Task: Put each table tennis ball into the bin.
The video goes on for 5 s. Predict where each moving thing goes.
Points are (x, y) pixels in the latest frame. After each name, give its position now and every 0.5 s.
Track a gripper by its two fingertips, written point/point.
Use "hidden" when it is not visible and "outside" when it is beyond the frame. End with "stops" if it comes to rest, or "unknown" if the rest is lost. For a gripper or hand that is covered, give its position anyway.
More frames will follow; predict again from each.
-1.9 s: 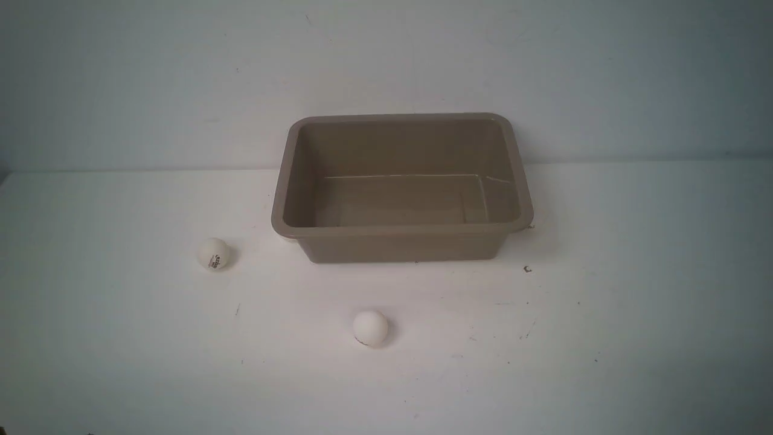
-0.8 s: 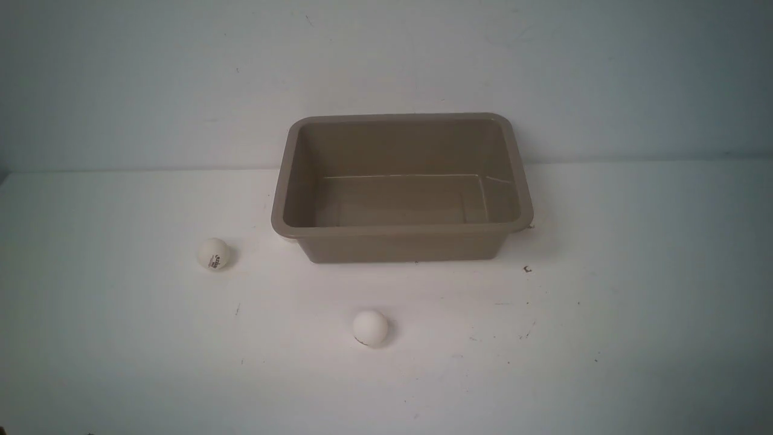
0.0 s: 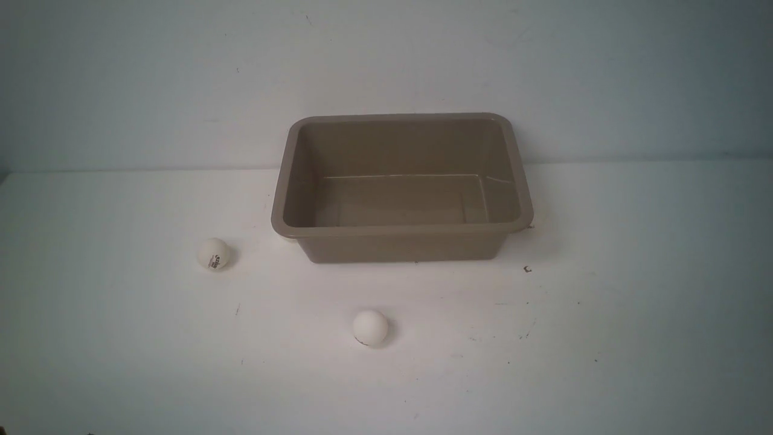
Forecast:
robot's left gripper: outside outside outside outside/(23, 356) (16, 387)/(60, 370) (58, 398)/(101, 388) (58, 380)/(104, 381) (107, 353)/(171, 383) (39, 291)/(110, 318) (28, 248)/(103, 276) (43, 249)/(115, 277)
robot's right gripper: outside outside outside outside outside outside outside outside outside (685, 341)/(716, 299) (641, 256)/(667, 221)

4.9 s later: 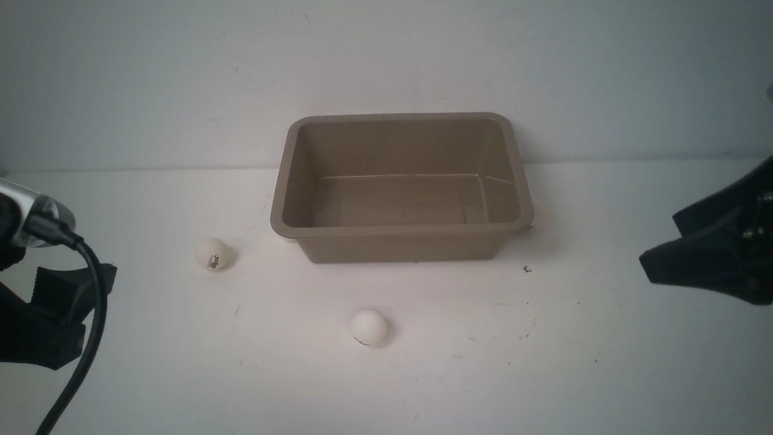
white table tennis ball: (370, 327) (370, 327) (370, 327) (370, 327) hidden hidden hidden hidden (414, 214) (393, 215) (378, 201)
robot's left gripper: (33, 248)/(107, 277) (180, 266)/(229, 301) (245, 290)/(286, 316) (336, 297)/(376, 320) (353, 314)/(392, 334) (348, 308)/(387, 330) (350, 319)/(389, 340) (367, 314)/(391, 325) (411, 208)/(434, 226) (389, 147)/(408, 172) (357, 78)/(393, 100)
robot's right gripper: (651, 263)/(676, 229) (587, 235)/(617, 201) (587, 223)/(619, 189) (587, 217)/(620, 183) (589, 216)/(622, 182) (591, 215)/(624, 182) (591, 212)/(624, 178) (591, 212)/(624, 178) (591, 212)/(624, 179) (591, 218)/(624, 184) (591, 196)/(626, 162)

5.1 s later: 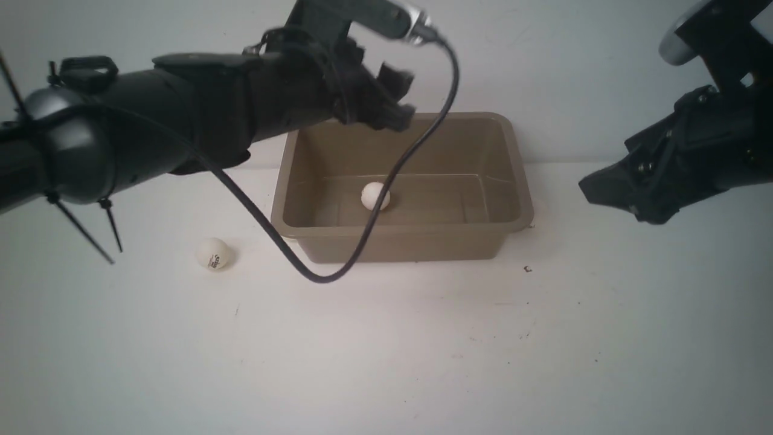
white table tennis ball: (376, 196) (382, 181) (392, 180) (396, 180) (393, 178) (390, 179) stops
white table tennis ball: (214, 255) (214, 255) hidden hidden (214, 255) (214, 255) (214, 255) (214, 255) hidden (277, 186) (273, 216)
white table tennis ball: (290, 228) hidden hidden hidden (290, 228) (290, 228) (290, 228) (290, 228) (290, 228) (290, 228) (281, 247)
robot's left gripper: (369, 59)/(409, 80) (385, 177)/(425, 198) (237, 168)/(284, 197) (399, 239)/(436, 274) (293, 354)/(328, 385) (152, 248)/(194, 262) (208, 219)/(240, 230) (196, 227)/(228, 238) (204, 256)/(235, 266) (209, 223)/(209, 223) (205, 212)/(217, 219)
robot's right gripper: (591, 189)/(627, 156) (599, 106)/(646, 77) (597, 113)/(642, 84) (593, 124)/(638, 95) (593, 125)/(638, 96) (593, 124)/(637, 95) (591, 127)/(635, 99) stops

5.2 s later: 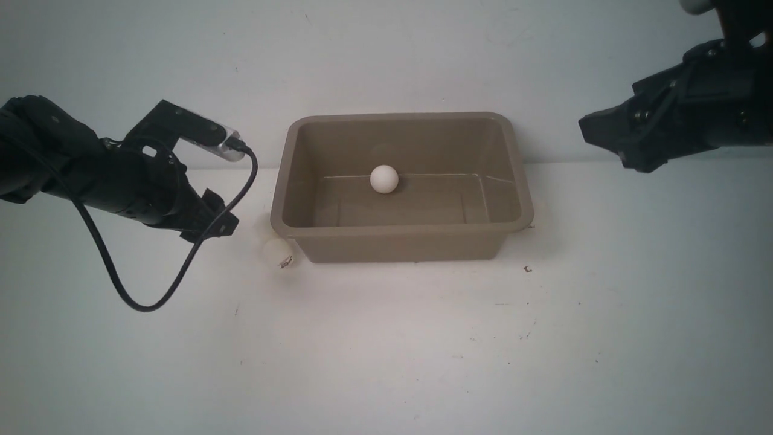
white table tennis ball: (272, 226) (267, 246) hidden hidden hidden hidden hidden (244, 274) stops
white table tennis ball: (278, 254) (271, 273) (258, 291) (252, 306) (247, 320) hidden hidden hidden hidden hidden hidden
robot's left gripper: (206, 210)/(233, 224) (239, 250)/(272, 256) (241, 295)/(283, 299) (224, 309)/(269, 309) (227, 324)/(272, 321) (240, 338)/(269, 335) (263, 277)/(291, 276) (297, 155)/(322, 161) (319, 141)/(351, 153) (216, 200)/(253, 209) (205, 231)/(244, 237)

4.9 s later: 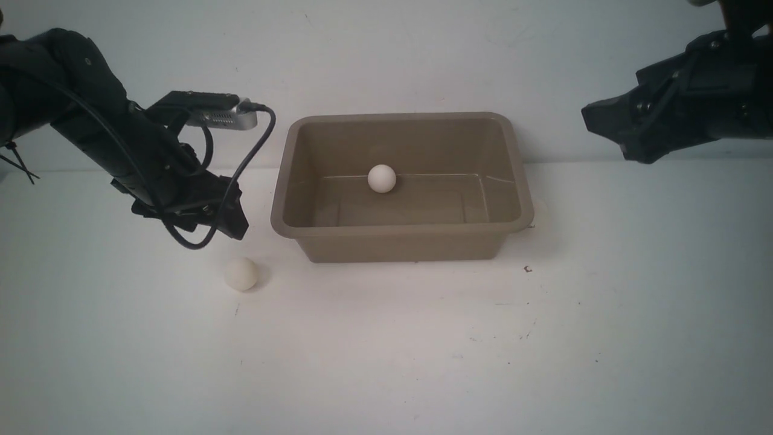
white table tennis ball: (242, 274) (252, 277) (266, 272) (258, 267) hidden hidden (345, 160) (426, 184) (454, 178) (430, 178) (418, 179)
robot's left gripper: (203, 225)/(242, 231) (243, 261)/(280, 269) (236, 264)/(274, 272) (241, 271)/(277, 279) (248, 273)/(273, 279) (243, 215)/(269, 222) (324, 165)/(345, 174) (308, 133)/(338, 148) (249, 136)/(284, 154) (209, 156)/(247, 174) (221, 130)/(260, 147)
robot's right gripper: (592, 117)/(637, 86) (592, 118)/(636, 87) (592, 118)/(636, 87) (593, 116)/(637, 85) (593, 116)/(637, 84) (593, 116)/(637, 84) (595, 109)/(640, 77) (600, 95)/(647, 63) (603, 92)/(650, 60) (597, 139)/(639, 112) (575, 176)/(607, 155)

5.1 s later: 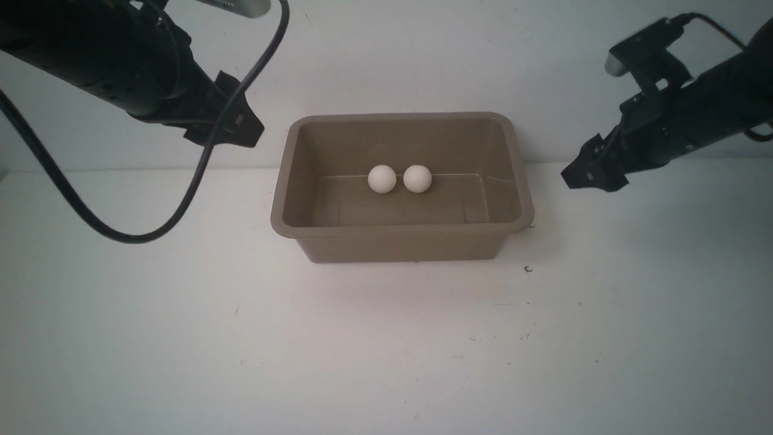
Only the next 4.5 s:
white table tennis ball: (417, 179) (429, 178) (444, 178) (446, 178) (436, 178) stops
white table tennis ball: (522, 217) (522, 217) (522, 217) hidden (522, 217) (522, 217) hidden hidden hidden (478, 155)
robot's left gripper: (213, 115)/(254, 133) (197, 86)/(241, 107) (197, 85)/(241, 106) (198, 85)/(241, 106) (198, 85)/(241, 106) (198, 85)/(242, 106) (198, 85)/(242, 106) (200, 85)/(243, 106) (201, 84)/(245, 104) (204, 77)/(248, 97)
robot's right gripper: (568, 180)/(598, 159) (546, 209)/(570, 186) (539, 216)/(560, 192) (525, 223)/(547, 201) (527, 216)/(546, 197) (522, 215)/(542, 196) (520, 230)/(539, 212) (528, 226)/(543, 212) (545, 160)/(560, 143) (466, 164)/(481, 144)

